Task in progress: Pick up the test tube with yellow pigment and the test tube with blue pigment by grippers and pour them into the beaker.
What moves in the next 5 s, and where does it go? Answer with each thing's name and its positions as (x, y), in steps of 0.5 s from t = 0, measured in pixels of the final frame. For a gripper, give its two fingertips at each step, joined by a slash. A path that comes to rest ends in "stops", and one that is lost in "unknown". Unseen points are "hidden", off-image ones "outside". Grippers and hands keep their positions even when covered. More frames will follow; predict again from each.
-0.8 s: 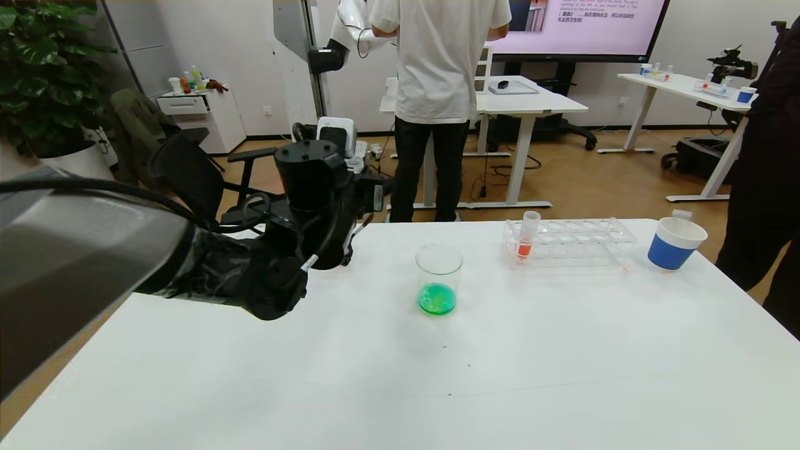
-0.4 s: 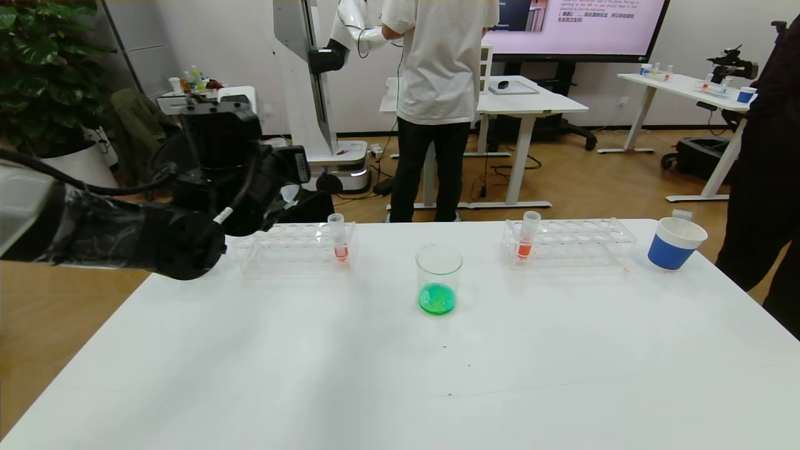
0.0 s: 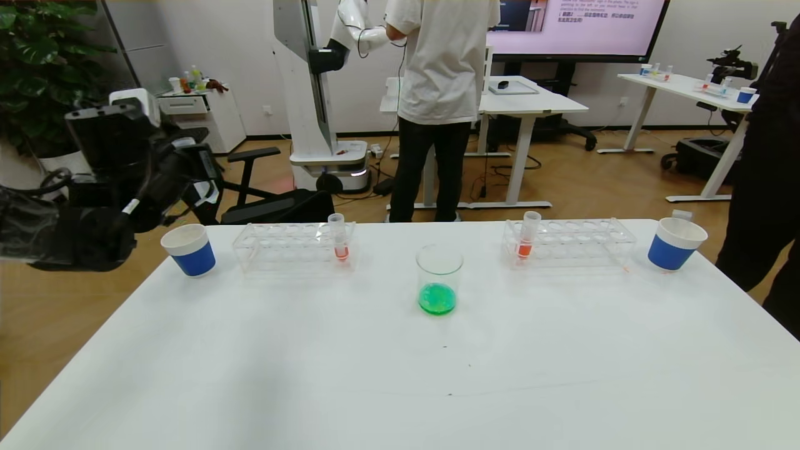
empty clear test tube: (188, 204) (178, 219) (181, 234) (185, 243) (189, 245) (190, 245) hidden (190, 245) stops
left gripper: (190, 191)/(209, 200) (178, 207)/(195, 215) (180, 222)/(197, 229) (182, 231)/(200, 237) (171, 234)/(211, 240) (168, 221)/(216, 225) (207, 180)/(258, 184) (175, 132)/(232, 131) (35, 90)/(106, 82) outside outside

